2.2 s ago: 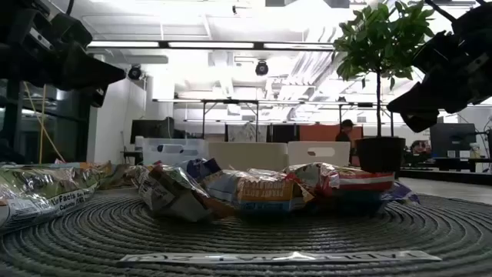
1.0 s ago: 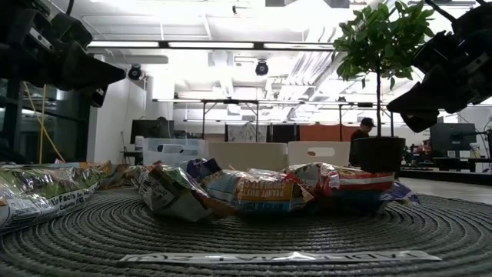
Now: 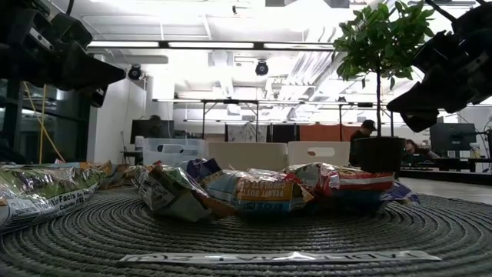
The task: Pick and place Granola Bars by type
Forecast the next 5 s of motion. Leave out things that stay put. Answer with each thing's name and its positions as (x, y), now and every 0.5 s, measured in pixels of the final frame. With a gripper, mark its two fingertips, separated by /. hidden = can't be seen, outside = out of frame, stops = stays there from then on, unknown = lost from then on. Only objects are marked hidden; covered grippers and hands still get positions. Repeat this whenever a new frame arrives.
robot's right gripper: (389, 107)/(389, 107) (383, 84)/(383, 84) (371, 27)/(371, 27) (354, 48)/(354, 48) (322, 64)/(322, 64) (349, 109)/(349, 109) (347, 138)/(368, 153) (337, 150)/(363, 169) (333, 141)/(362, 148) (327, 163)/(357, 167) (327, 172)/(358, 177)

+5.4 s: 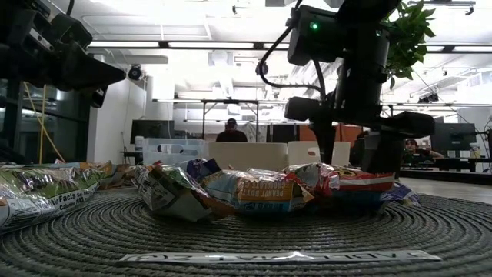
silver and tan granola bar: hidden hidden hidden (302, 152) (247, 107) (206, 29) hidden (178, 48) (173, 100) (185, 127) (190, 136)
robot's right gripper: (326, 180)/(358, 185) (332, 197)/(358, 200) (334, 190)/(347, 193) (297, 174)/(306, 178) (220, 106)/(225, 114) (186, 18)/(190, 27) outside (182, 32)/(185, 37) (165, 102)/(168, 106) (186, 121)/(190, 124) (188, 135)/(192, 138)

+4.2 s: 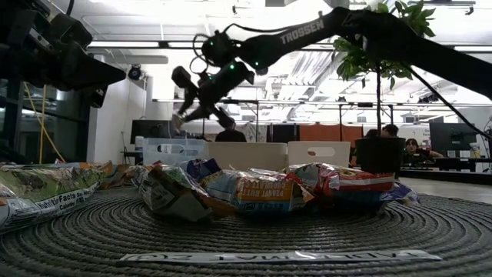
silver and tan granola bar: (177, 122) (190, 130) (190, 139) (191, 147) hidden hidden hidden hidden hidden hidden hidden
robot's right gripper: (177, 116)/(181, 119) (188, 124)/(192, 127) (189, 139)/(193, 142) (188, 141)/(195, 145) (183, 125)/(194, 132) (175, 49)/(180, 61) outside/(151, 17) (139, 2)/(141, 15) (139, 88)/(138, 93) (151, 145)/(151, 138) (139, 135)/(140, 128)

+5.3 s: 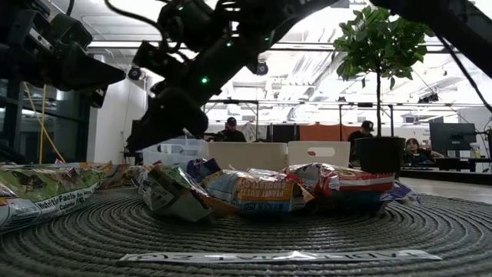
tan granola bar with red end: (108, 176) (108, 176) (108, 176) (108, 176) (107, 176) (101, 164) (94, 148) hidden (163, 12) (166, 35) (172, 74)
robot's right gripper: (126, 148)/(127, 141) (144, 170)/(141, 163) (143, 177)/(139, 170) (140, 180)/(138, 175) (138, 177)/(138, 175) (136, 166)/(136, 165) (133, 110)/(132, 110) outside outside (175, 56)/(177, 58) (174, 113)/(176, 115)

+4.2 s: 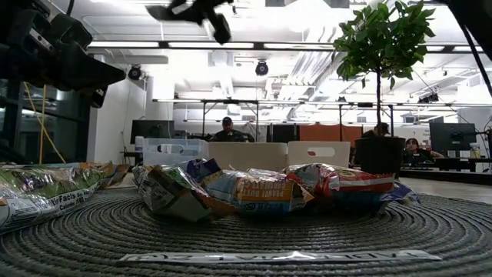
tan granola bar with red end: (163, 12) (169, 51) (175, 90) (181, 129) hidden hidden hidden hidden hidden hidden hidden
robot's right gripper: (163, 13)/(165, 16) (175, 83)/(177, 85) (177, 123)/(179, 125) (181, 127)/(183, 130) (179, 127)/(182, 131) (177, 126)/(182, 132) (158, 105)/(165, 114) (178, 61)/(186, 69) (215, 39)/(224, 47) (243, 40)/(256, 48) (242, 69)/(260, 77)

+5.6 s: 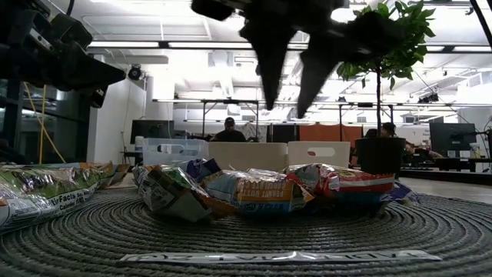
red and blue granola bar: (342, 187) (342, 187) (342, 187) (319, 194) (314, 196) (294, 152) (273, 107) (252, 63) (237, 53) (219, 47) (201, 47)
orange and blue peanut butter bar: (255, 192) (255, 192) (255, 192) (226, 196) (211, 197) (222, 196) (234, 195) (246, 194) stops
green and white granola bar: (175, 194) (175, 194) (175, 194) (152, 195) (123, 196) (137, 196) (151, 195) (165, 195) stops
blue and purple granola bar: (369, 192) (369, 192) (369, 192) (346, 178) (340, 179) (346, 183) (353, 187) (360, 191) stops
robot's right gripper: (274, 112)/(298, 117) (296, 134)/(319, 136) (290, 146)/(313, 147) (266, 212)/(297, 218) (276, 217)/(301, 221) (301, 189)/(309, 191) (271, 115)/(277, 117) (235, 74)/(239, 77) (231, 58)/(234, 61) (200, 43)/(204, 46) (193, 39)/(196, 42)

